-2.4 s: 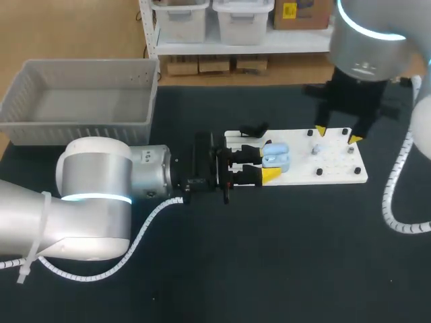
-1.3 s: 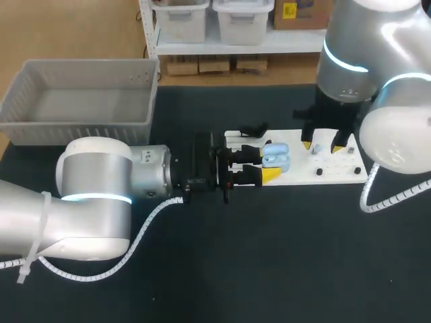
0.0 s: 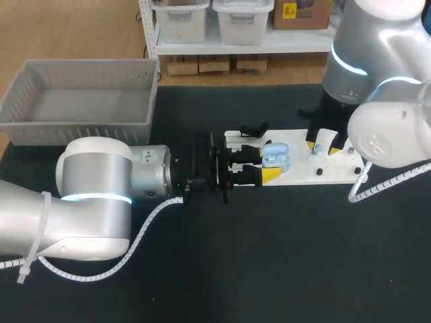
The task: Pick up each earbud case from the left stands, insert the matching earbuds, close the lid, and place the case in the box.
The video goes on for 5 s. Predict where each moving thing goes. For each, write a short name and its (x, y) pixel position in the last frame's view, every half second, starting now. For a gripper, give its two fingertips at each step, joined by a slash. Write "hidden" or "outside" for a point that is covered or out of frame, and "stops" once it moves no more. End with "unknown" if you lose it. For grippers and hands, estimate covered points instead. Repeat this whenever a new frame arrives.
light blue earbud: (317, 149) (317, 149) (317, 149) (324, 144) (337, 132) (335, 133) (296, 151) (281, 152) (279, 153) (276, 154) (275, 154)
robot's right gripper: (314, 148)/(329, 152) (313, 150)/(326, 153) (315, 152)/(323, 154) (318, 147)/(326, 149) (334, 135)/(343, 136) (329, 137)/(339, 136) (292, 155)/(301, 152) (278, 156)/(287, 153) (273, 158)/(282, 155) stops

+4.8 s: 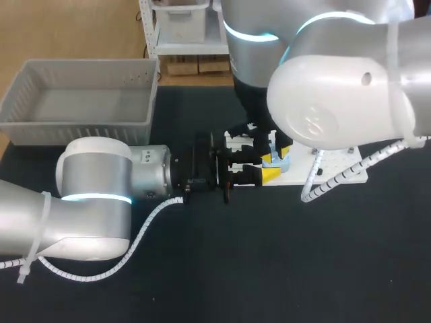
light blue earbud: (275, 155) (274, 154) (273, 150) (276, 145) (280, 146) (279, 150) (279, 152) (279, 152) (278, 153) (276, 155) (275, 156)
robot's right gripper: (271, 159)/(280, 156) (271, 157)/(279, 154) (272, 155)/(280, 152) (272, 146)/(281, 143) (277, 149)/(286, 147) (274, 152)/(283, 149) (275, 154)/(284, 152) (274, 154)/(283, 151) (274, 156)/(283, 153) (272, 157)/(281, 154) (271, 159)/(279, 156)

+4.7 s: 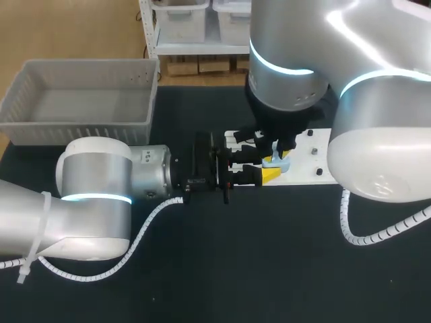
light blue earbud case: (275, 157) (275, 157) (275, 157) (275, 157) (275, 157) (275, 157) (275, 157) (276, 158) (276, 159) (253, 147) (215, 127)
robot's left gripper: (278, 159)/(280, 169) (278, 159)/(279, 169) (278, 159)/(279, 169) (278, 159)/(279, 169) (278, 159)/(280, 169) (278, 159)/(280, 169) (278, 159)/(280, 169) (278, 159)/(280, 169) (278, 159)/(280, 169) (278, 159)/(280, 169) (271, 147)/(273, 157)
robot's right gripper: (271, 158)/(280, 155) (270, 159)/(279, 156) (269, 158)/(277, 155) (268, 159)/(276, 157) (257, 161)/(288, 152) (264, 113)/(313, 117) (282, 119)/(326, 127) (290, 132)/(335, 138) (292, 144)/(339, 149) (289, 147)/(338, 152) (302, 108)/(351, 121)

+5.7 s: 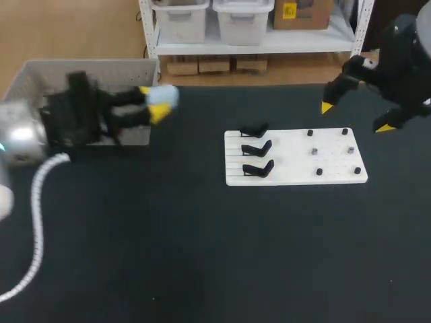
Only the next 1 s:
light blue earbud case: (162, 98) (111, 69) (80, 51)
robot's left gripper: (154, 91)/(159, 101) (83, 55)/(90, 63) (79, 50)/(85, 57)

